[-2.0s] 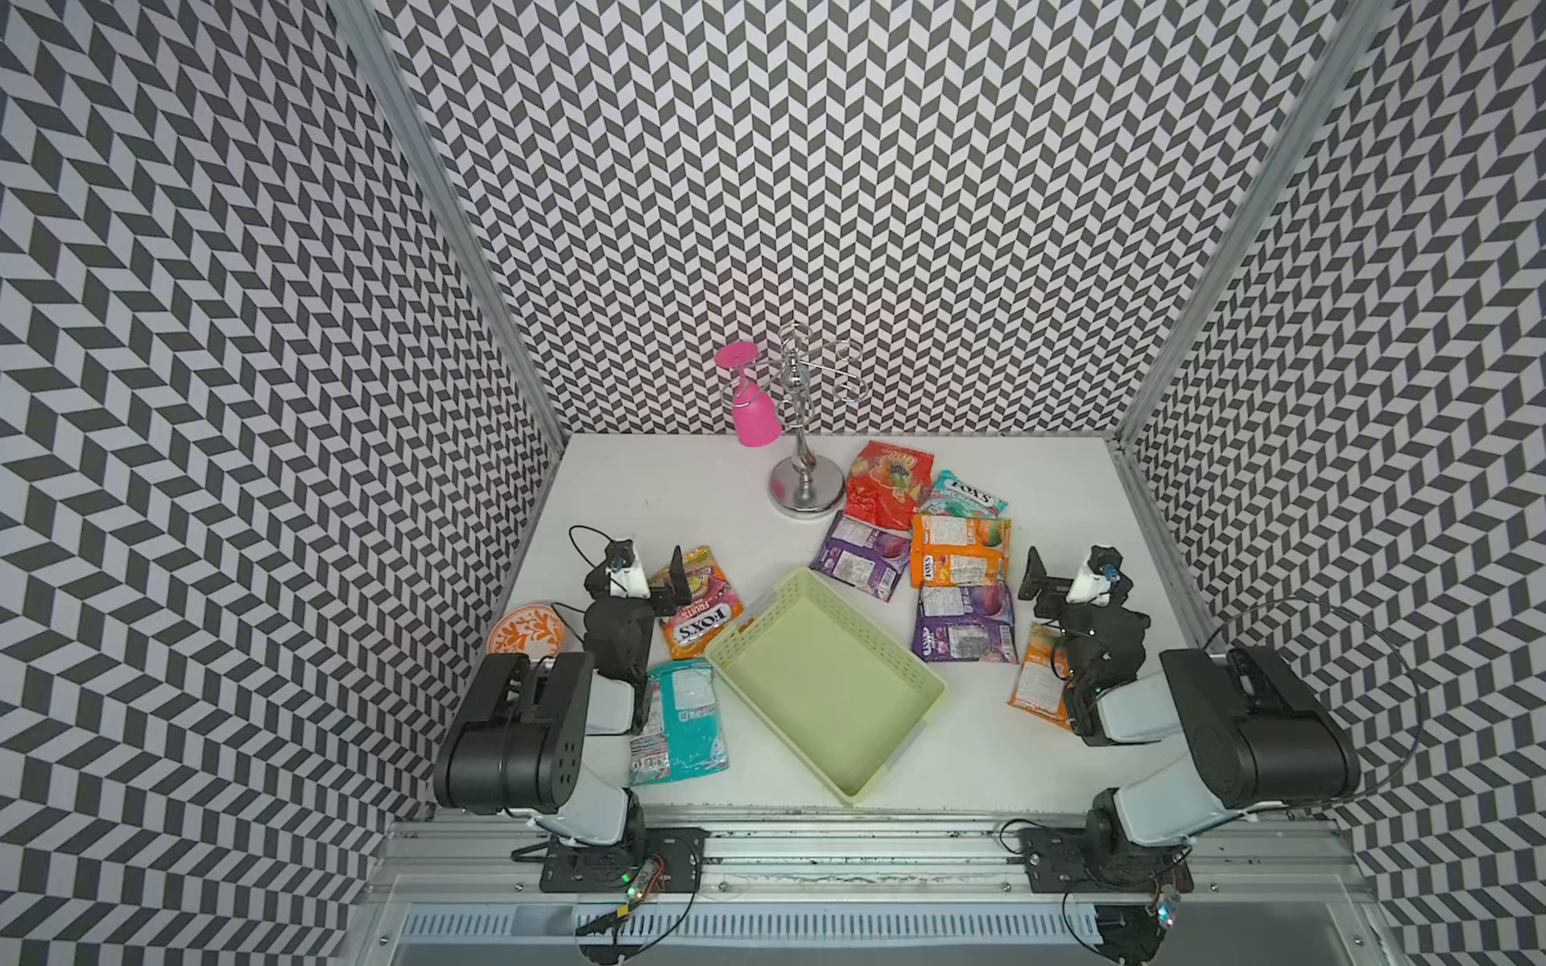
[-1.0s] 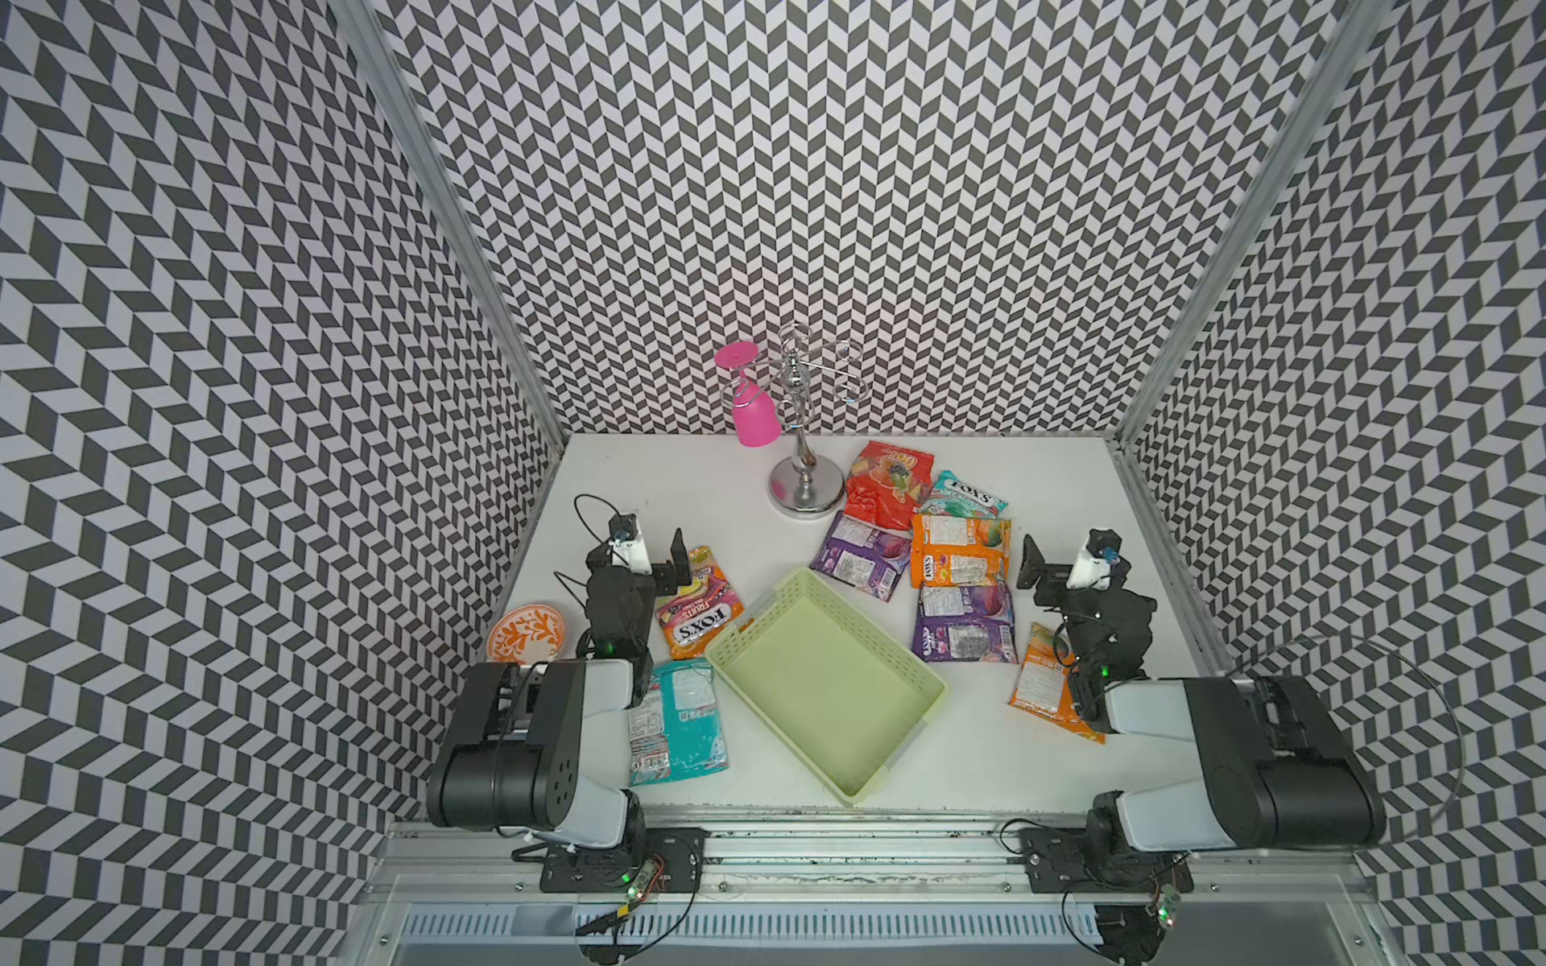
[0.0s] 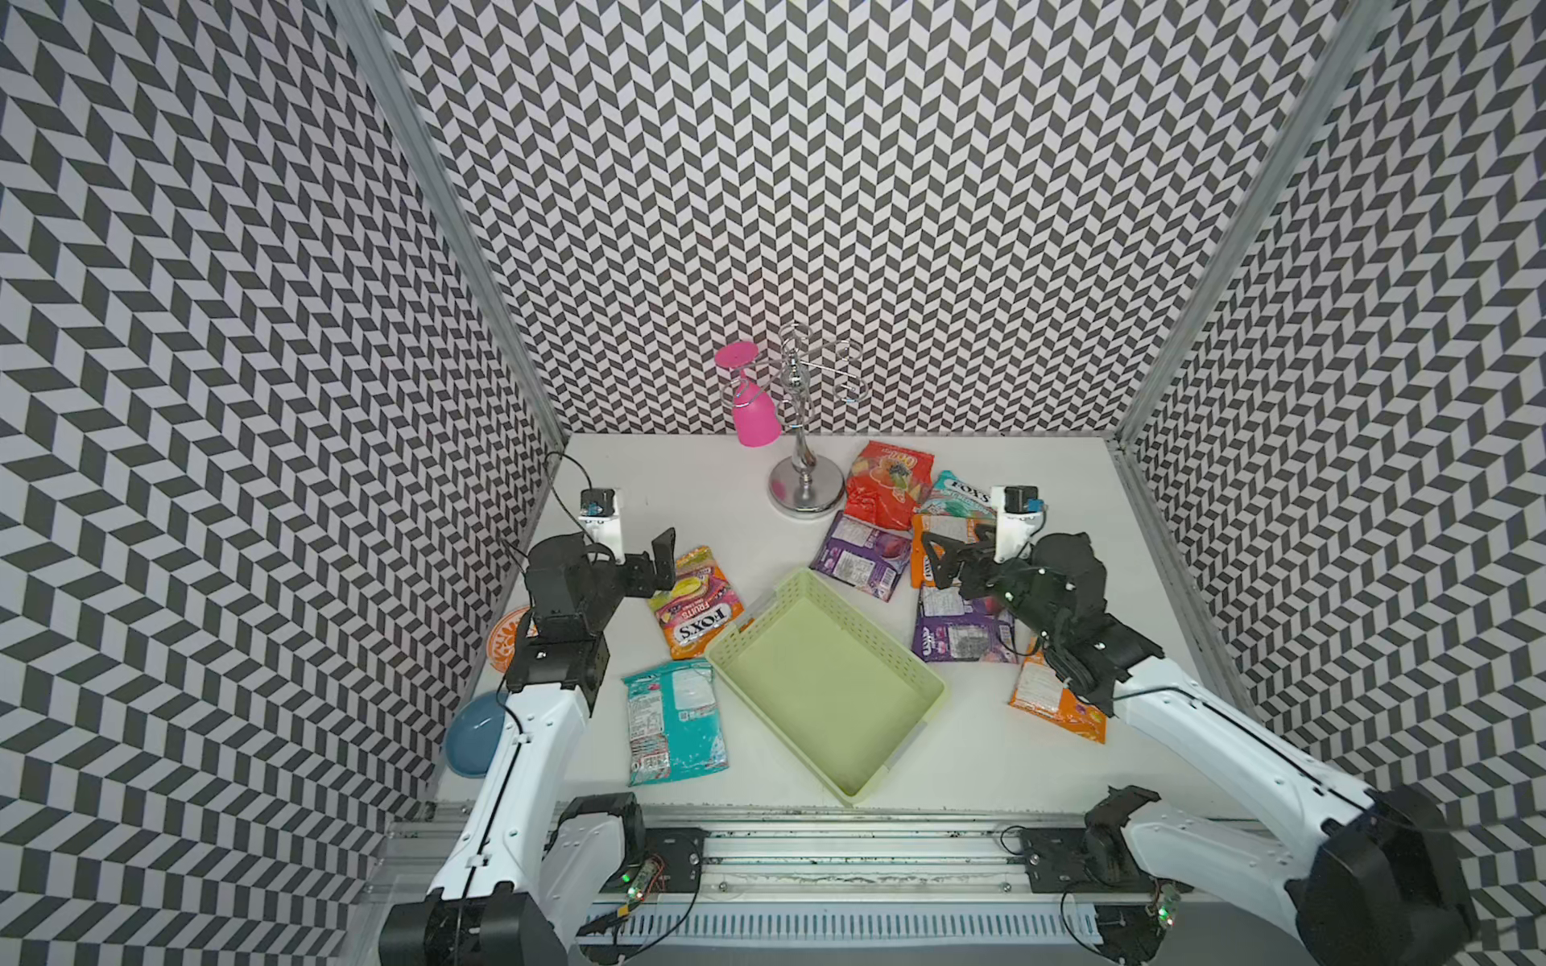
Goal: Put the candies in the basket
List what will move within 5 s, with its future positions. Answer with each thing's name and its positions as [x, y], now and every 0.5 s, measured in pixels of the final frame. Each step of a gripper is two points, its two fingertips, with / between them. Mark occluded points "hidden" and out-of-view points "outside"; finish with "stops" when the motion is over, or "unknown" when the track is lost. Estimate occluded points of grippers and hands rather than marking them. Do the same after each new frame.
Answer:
purple candy bag: [862, 555] [862, 555] [870, 555] [907, 553] [944, 551] [956, 551] [957, 551] [957, 549] hidden [957, 543] [957, 543]
red candy bag: [886, 483] [886, 483] [887, 483] [893, 482] [898, 481] [897, 481] [898, 477] [918, 462] stops
orange candy bag: [961, 548] [961, 548] [968, 547] [1003, 543] [1037, 539] stops
teal Fox's candy bag: [964, 500] [964, 500] [967, 498] [982, 491] [997, 484] [1000, 483] [1000, 483] hidden [1002, 483] stops
robot's right gripper: [925, 534]/[975, 528] [829, 527]/[866, 521] [800, 547]/[826, 550] [856, 545]/[878, 553] [940, 544]/[963, 555] [856, 502]/[881, 505] [839, 489]/[857, 496] [911, 472]/[930, 482] [872, 544]/[899, 540] [847, 615]/[871, 604] [857, 622]/[870, 616]

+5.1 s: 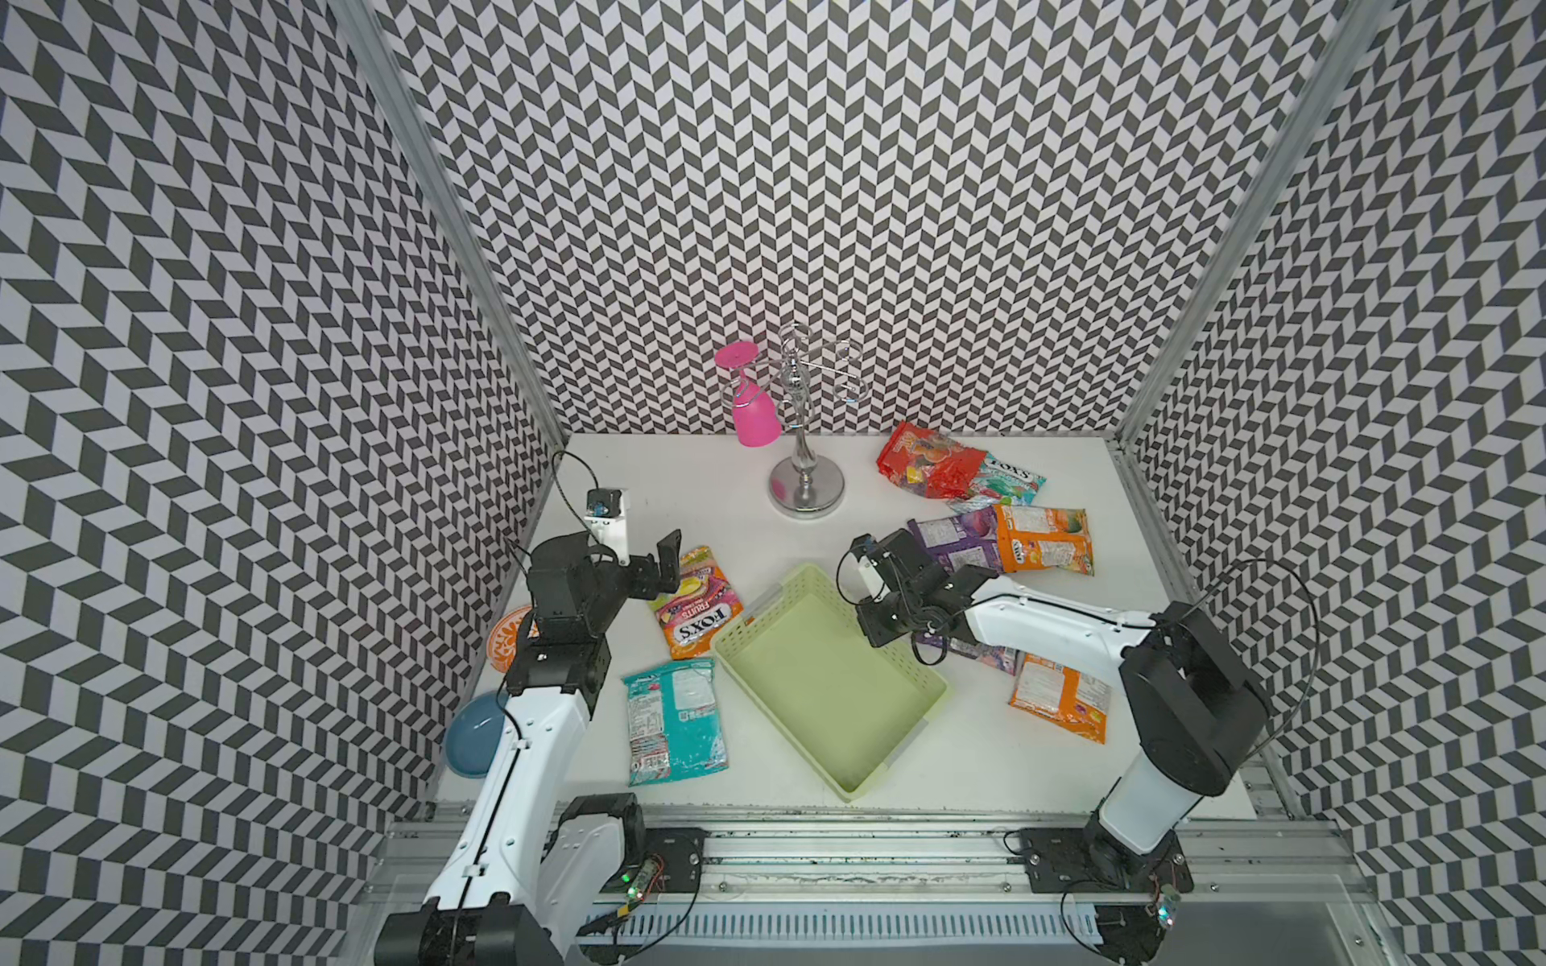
light green basket: [829, 679] [843, 641] [839, 614] [838, 603] stops
orange and yellow Fox's candy bag: [693, 604] [696, 599] [696, 597] [696, 597] [696, 597] [696, 597] [696, 597] [696, 597] [696, 587] [699, 544] [705, 485]
robot's left gripper: [615, 528]/[679, 534] [614, 528]/[678, 534] [610, 529]/[675, 533] [601, 520]/[666, 521] [610, 527]/[661, 525] [631, 542]/[672, 542] [642, 563]/[677, 563] [657, 567]/[679, 566] [664, 561]/[665, 561] [652, 514]/[653, 514] [687, 455]/[688, 455]
robot's right gripper: [861, 619]/[870, 614] [893, 599]/[897, 598] [890, 589]/[894, 589] [887, 579]/[898, 581] [899, 556]/[931, 556] [951, 572]/[1005, 566] [968, 563]/[1029, 557] stops

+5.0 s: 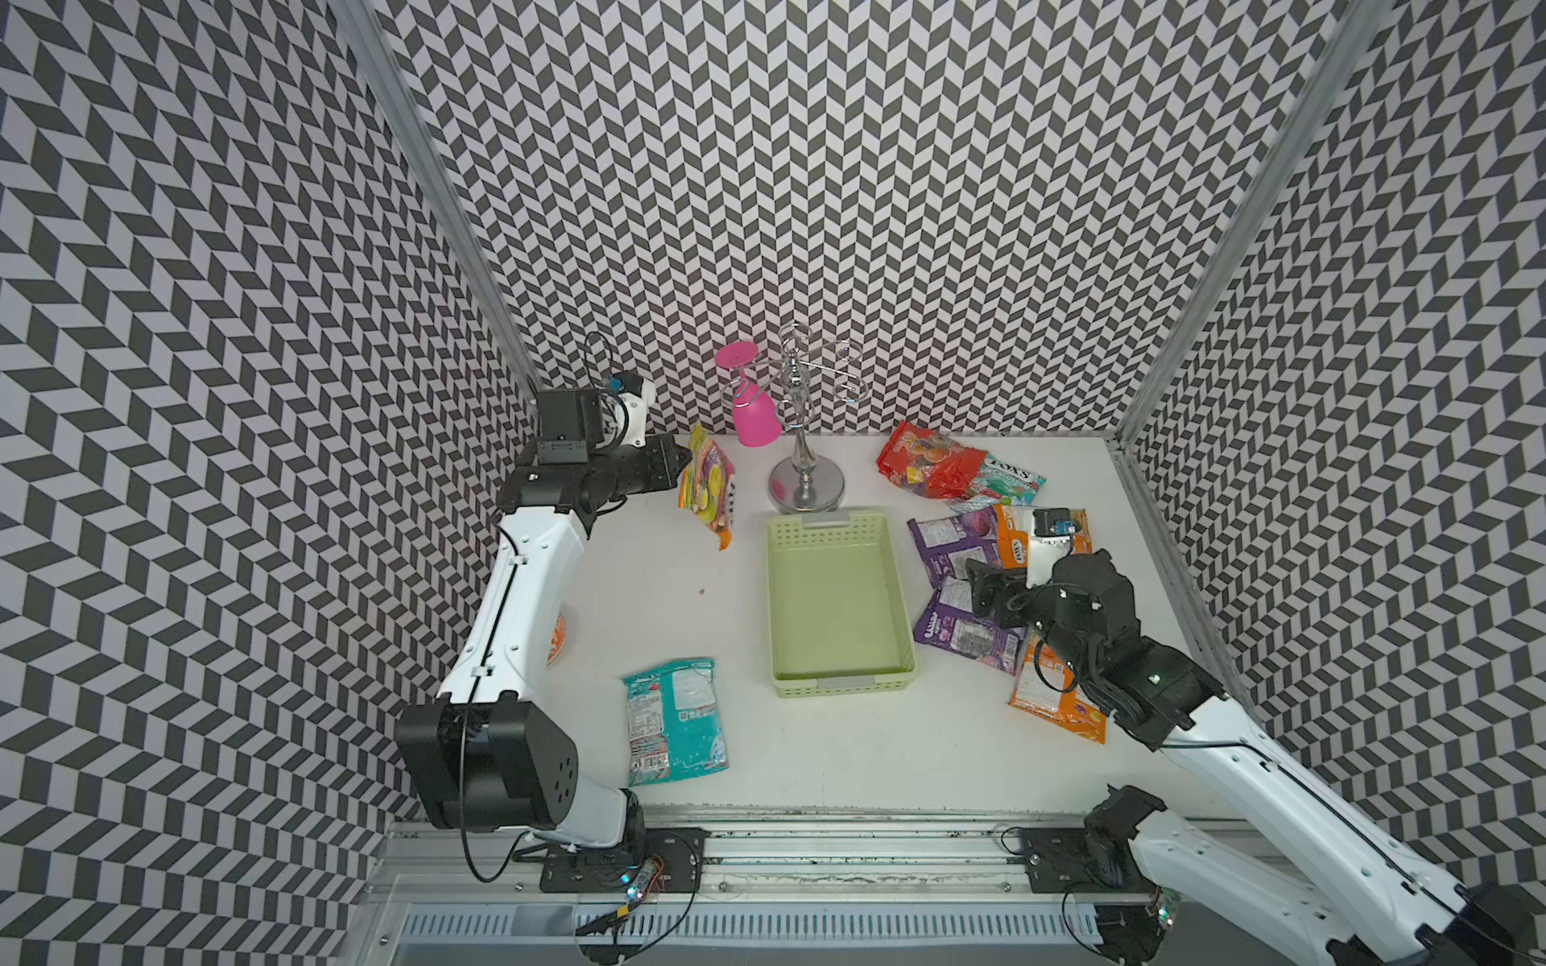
orange and yellow Fox's candy bag: [705, 485] [732, 495] [804, 510] [829, 528] [859, 560] [862, 565] [860, 563] stops
robot's left gripper: [687, 455]/[688, 455] [752, 444]/[753, 443] [809, 470]/[810, 470] [854, 506]/[855, 506] [869, 516]/[891, 515] [810, 476]/[851, 475] [717, 477]/[771, 481] [654, 485]/[711, 486] [656, 496]/[711, 498] [748, 579]/[794, 584] [774, 590]/[784, 592]
robot's right gripper: [969, 562]/[1032, 556] [970, 561]/[1034, 556] [969, 563]/[1032, 557] [968, 563]/[1031, 557] [968, 563]/[1031, 557] [937, 575]/[992, 563] [884, 580]/[925, 583] [868, 609]/[901, 623] [850, 594]/[879, 607] [866, 580]/[867, 581] [863, 580]/[864, 580]

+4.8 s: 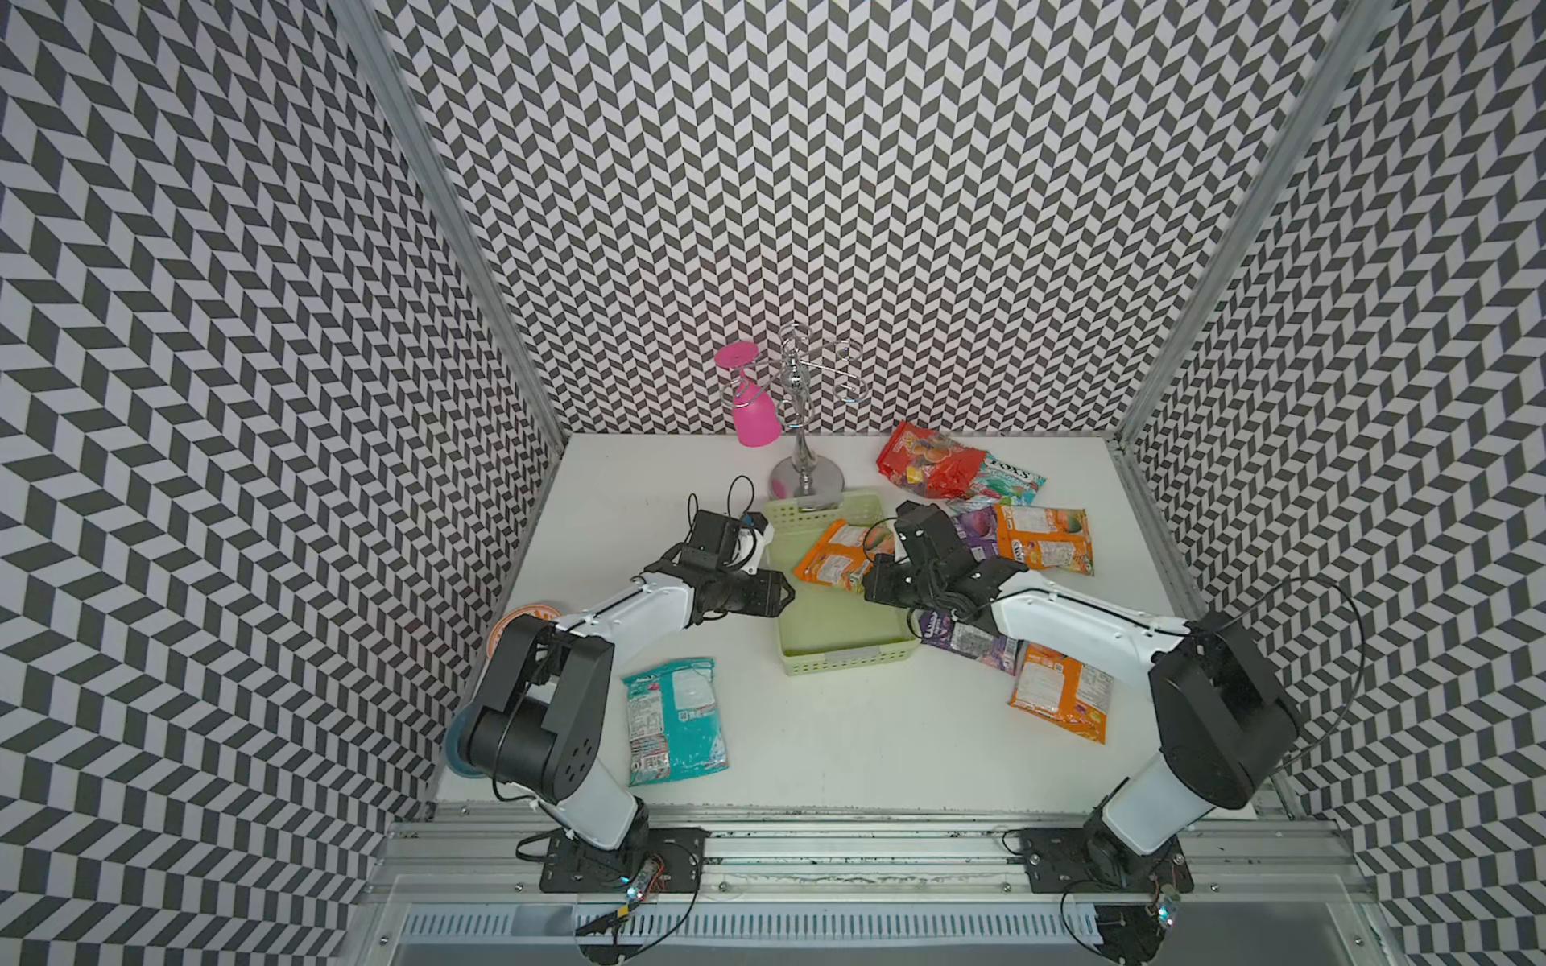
light green basket: [838, 580] [831, 604] [846, 597] [843, 630] [840, 628] [836, 626] [840, 620] [845, 613] stops
orange and yellow Fox's candy bag: [848, 558] [850, 577] [836, 575] [855, 597] [854, 597] [853, 597] [845, 592] [835, 586] stops
teal candy bag: [674, 720] [674, 720] [674, 720] [674, 720] [674, 720] [674, 720] [673, 720] [672, 721] [672, 722] [682, 698] [688, 629]
robot's left gripper: [767, 593]/[795, 596] [773, 588]/[778, 589] [781, 598]/[787, 599] [777, 596]/[796, 598] [735, 547]/[779, 554] [666, 563]/[713, 604] [633, 613]/[661, 658] [641, 626]/[659, 669] [656, 636]/[670, 676] [671, 665]/[672, 668] [666, 597]/[666, 598]
robot's right gripper: [863, 581]/[865, 581] [869, 576]/[871, 576] [874, 593]/[876, 593] [863, 562]/[880, 561] [879, 557]/[914, 556] [889, 625]/[930, 630] [882, 623]/[906, 624] [878, 585]/[885, 584] [895, 571]/[902, 571] [883, 558]/[914, 556] [892, 562]/[940, 553]

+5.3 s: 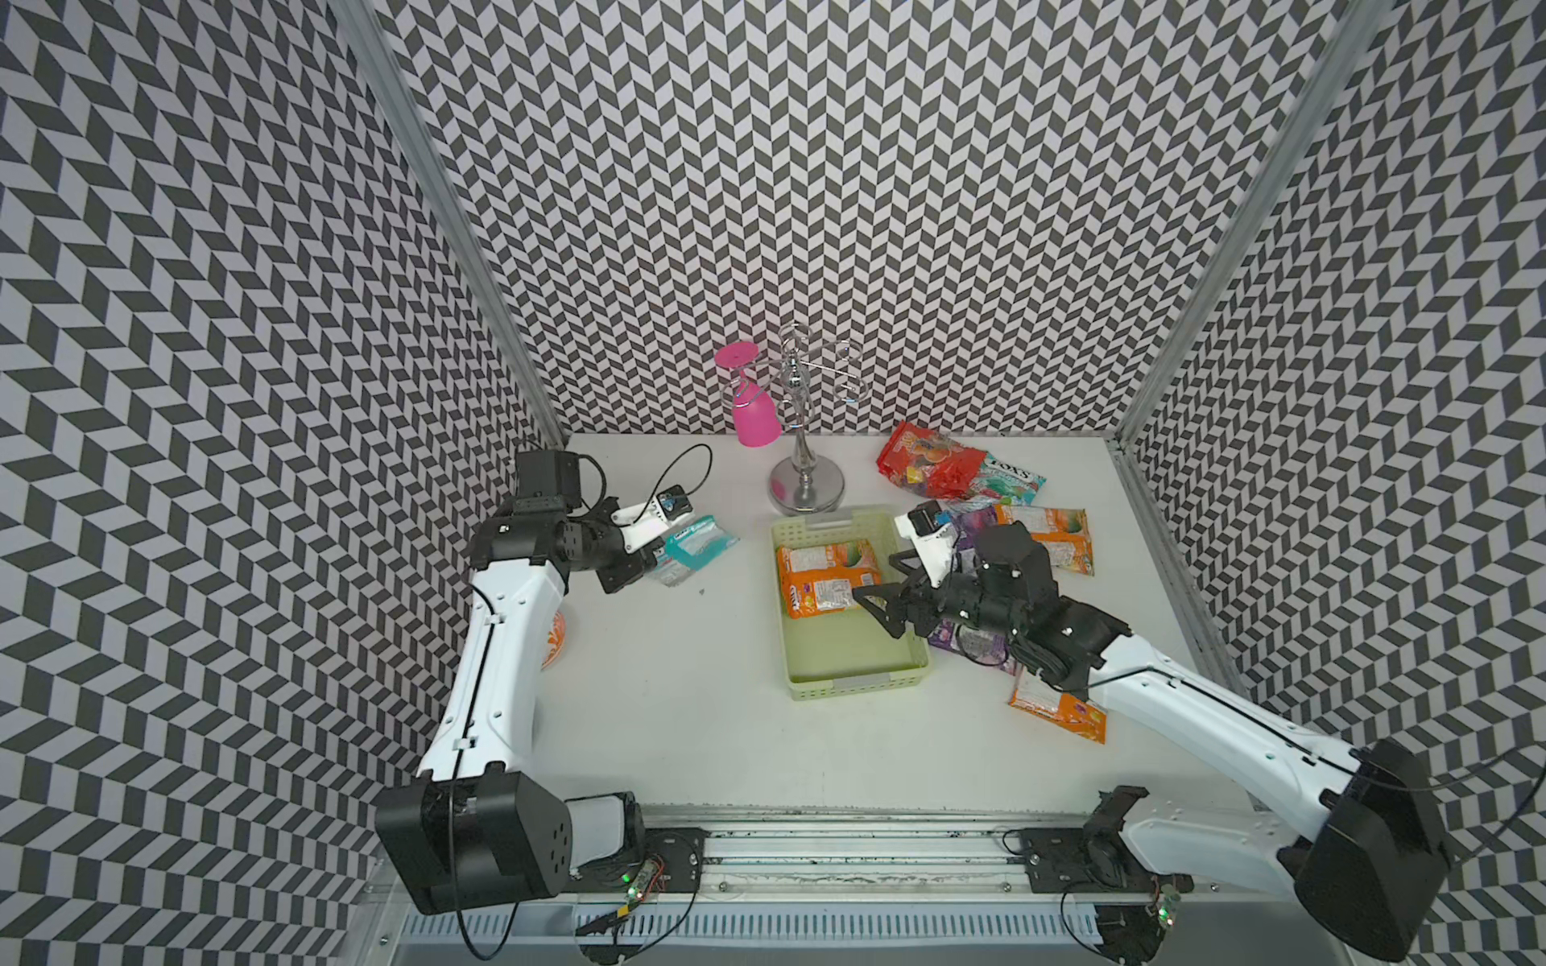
teal candy bag: [688, 548] [744, 551] [804, 529] [812, 536] [819, 543] [826, 551] [837, 588] [845, 620] [844, 632] [843, 643] [843, 645]
robot's left gripper: [662, 543]/[663, 545] [717, 506]/[717, 508] [766, 517]/[766, 519] [770, 514]/[770, 515] [782, 515]/[782, 516] [717, 425]/[761, 495] [618, 450]/[688, 480] [609, 458]/[679, 477] [613, 457]/[683, 477] [623, 471]/[690, 489] [633, 485]/[695, 502]
robot's right gripper: [854, 592]/[889, 561] [800, 579]/[819, 521] [779, 584]/[797, 535] [838, 569]/[858, 512] [799, 574]/[803, 561] [827, 557]/[830, 554] [855, 573]/[857, 577] [849, 617]/[850, 622] [841, 579]/[847, 620] [886, 541]/[905, 569] [939, 530]/[975, 541]

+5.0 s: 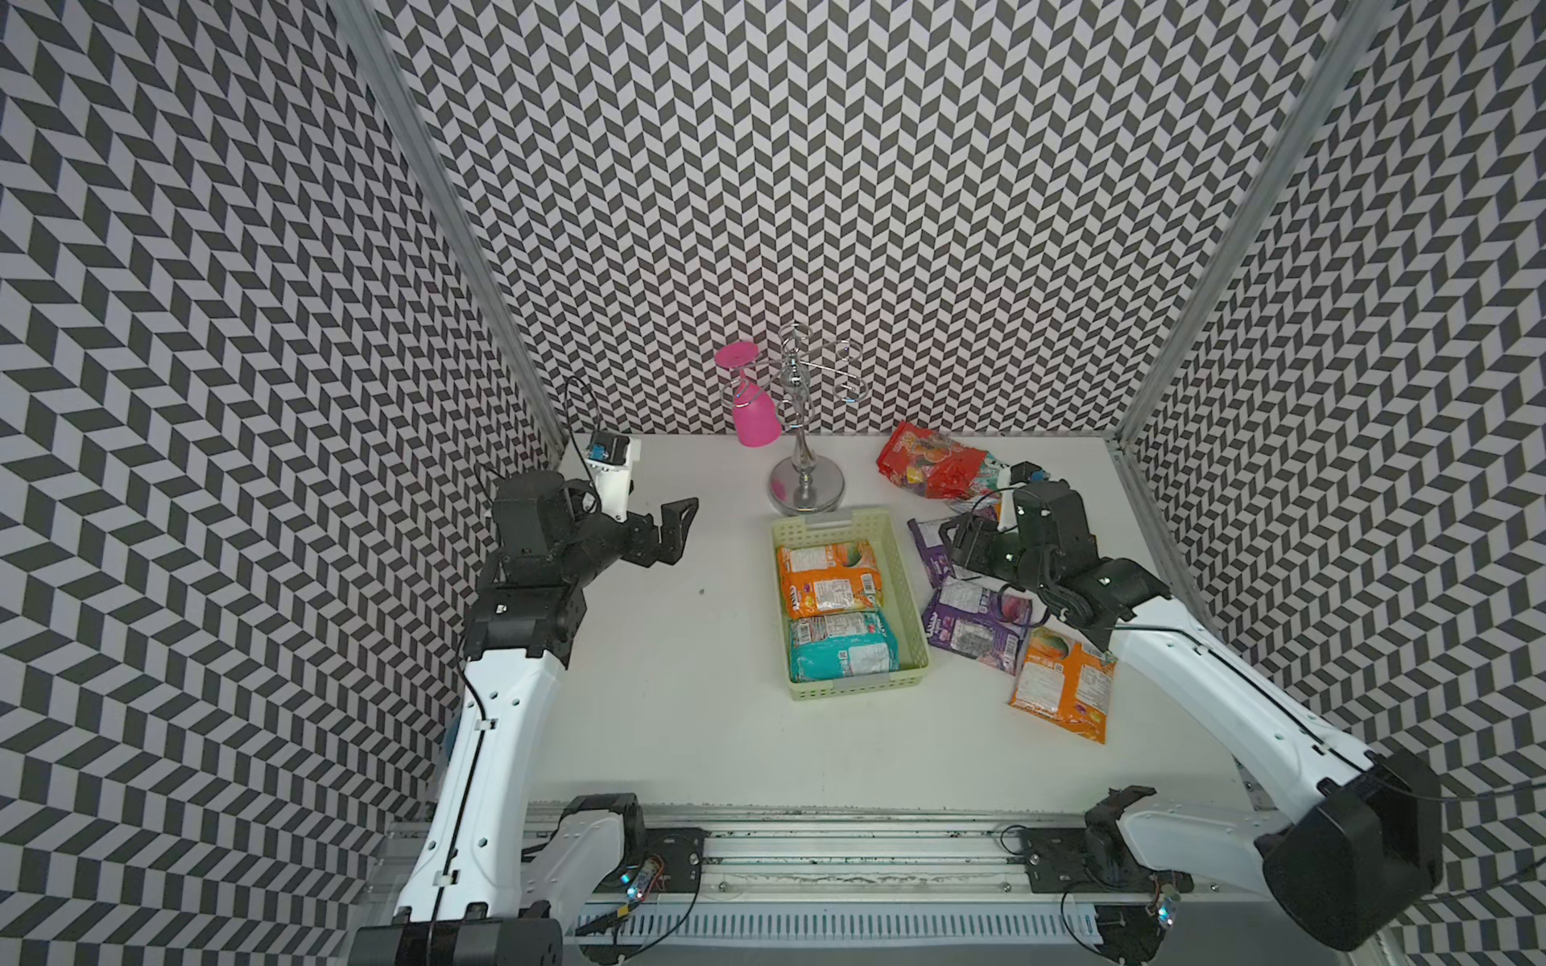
purple candy bag: [976, 625] [976, 625] [976, 626] [977, 624] [972, 588] [960, 530] [924, 511] [881, 524] [879, 543] [866, 562] [838, 575]
robot's right gripper: [939, 530]/[975, 541] [934, 583]/[962, 590] [925, 588]/[944, 593] [934, 594]/[936, 594] [956, 543]/[957, 543] [963, 506]/[965, 506] [929, 472]/[931, 472] [878, 504]/[880, 504] [886, 517]/[888, 516] [857, 523]/[859, 523] [808, 544]/[826, 539]

